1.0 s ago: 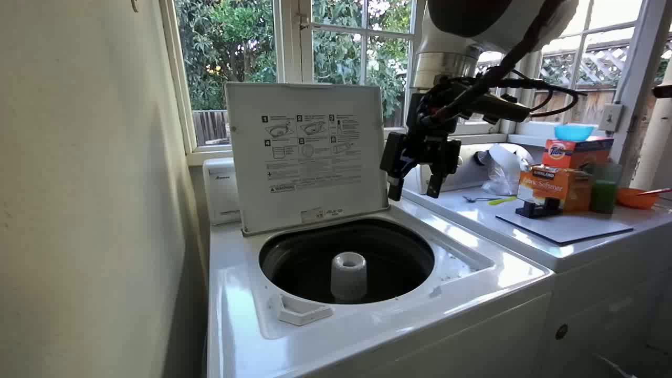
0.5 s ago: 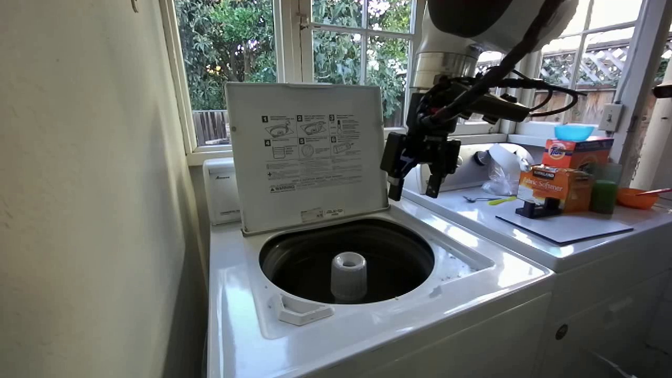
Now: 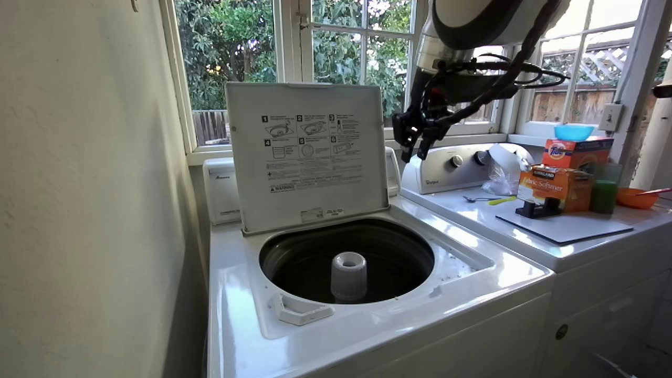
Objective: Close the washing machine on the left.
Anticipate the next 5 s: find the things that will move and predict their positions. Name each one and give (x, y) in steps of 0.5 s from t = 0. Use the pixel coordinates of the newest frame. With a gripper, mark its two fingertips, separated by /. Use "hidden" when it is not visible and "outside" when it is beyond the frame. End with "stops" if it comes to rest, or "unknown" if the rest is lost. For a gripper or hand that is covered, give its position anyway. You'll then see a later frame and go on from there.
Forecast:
white washing machine lid: (310, 153) (310, 153) (310, 153) (310, 153) (310, 153) (310, 153) (310, 153) (310, 153) (310, 153) (315, 154) (330, 170)
gripper: (421, 159)/(405, 162) (410, 104)/(410, 104) (405, 90)/(405, 90) (399, 83)/(398, 83) (374, 72)/(374, 72) (360, 77)/(360, 77) (354, 80)/(354, 80) (354, 83)/(354, 83) (354, 84)/(354, 84) (359, 83)/(359, 83) (355, 101)/(355, 101)

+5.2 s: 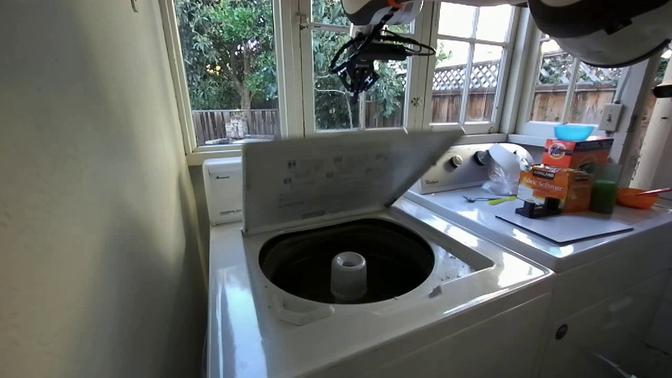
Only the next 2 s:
white washing machine lid: (336, 176) (351, 260) stops
gripper: (355, 104)/(355, 104) (352, 106)/(352, 106) (346, 111)/(330, 110) (349, 135)/(318, 133) (351, 108)/(314, 106)

